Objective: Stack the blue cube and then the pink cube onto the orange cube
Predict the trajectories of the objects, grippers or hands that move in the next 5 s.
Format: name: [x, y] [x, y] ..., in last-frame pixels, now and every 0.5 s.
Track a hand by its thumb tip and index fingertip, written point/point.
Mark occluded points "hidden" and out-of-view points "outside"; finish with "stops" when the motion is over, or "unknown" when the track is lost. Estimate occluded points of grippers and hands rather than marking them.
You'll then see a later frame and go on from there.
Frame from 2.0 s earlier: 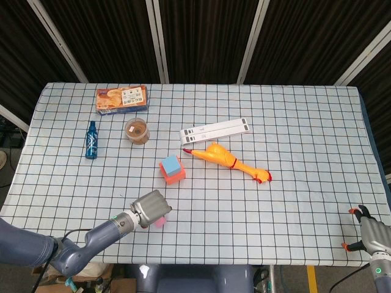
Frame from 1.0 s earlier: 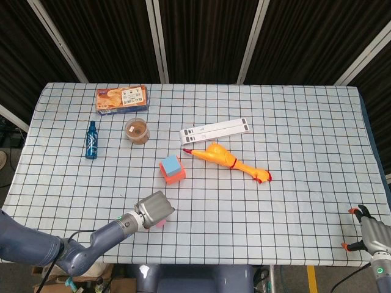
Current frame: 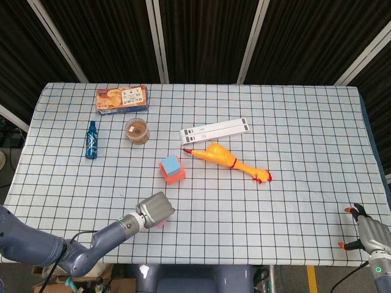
pink cube: [160, 222] [160, 221] [161, 221] [164, 211] [173, 197] [176, 186] [168, 168] [163, 162] [167, 162] [171, 162] [173, 163]
left robot hand: [153, 225]/[166, 217] [153, 224]/[166, 217] [155, 223]/[167, 216] [156, 212]/[170, 206] [166, 198]/[180, 193] [168, 187]/[182, 182] [160, 170]/[175, 163] [155, 164]/[170, 157] [159, 164]/[174, 156] [163, 164]/[178, 157] [165, 165]/[180, 158]

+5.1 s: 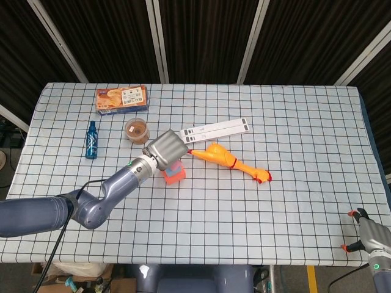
right robot hand: [341, 246]/[348, 214] [341, 246]/[348, 214] [341, 246]/[348, 214] [341, 246]/[348, 214] [343, 247]/[350, 215] [345, 248]/[353, 217] [347, 249]/[357, 219] [351, 250]/[361, 222] [353, 252]/[364, 223] stops

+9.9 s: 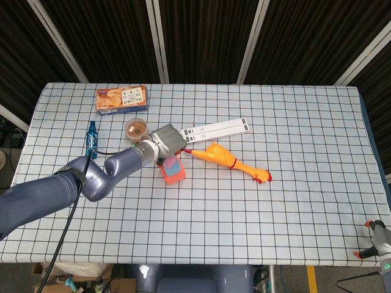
left robot hand: [161, 165]/[177, 153] [159, 163]/[180, 147] [145, 161]/[165, 142] [140, 167]/[160, 148] [141, 170]/[161, 151] [143, 171]/[163, 152] [144, 171]/[165, 152] [147, 172]/[167, 153] [149, 172]/[168, 153] [149, 172]/[169, 153] [146, 170]/[166, 150]

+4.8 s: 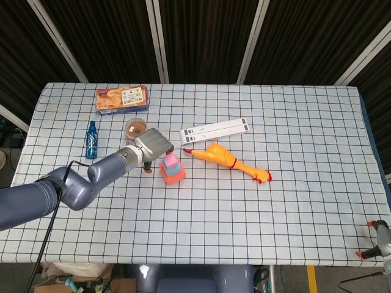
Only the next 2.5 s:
left robot hand: [148, 172]/[168, 153] [143, 167]/[163, 146] [103, 177]/[119, 150] [69, 198]/[76, 168] [52, 206]/[54, 178] [50, 204]/[53, 175]
right robot hand: [357, 253]/[368, 224] [355, 253]/[366, 224] [346, 246]/[353, 214] [334, 237]/[339, 202] [335, 233]/[342, 193] [336, 231]/[343, 190]

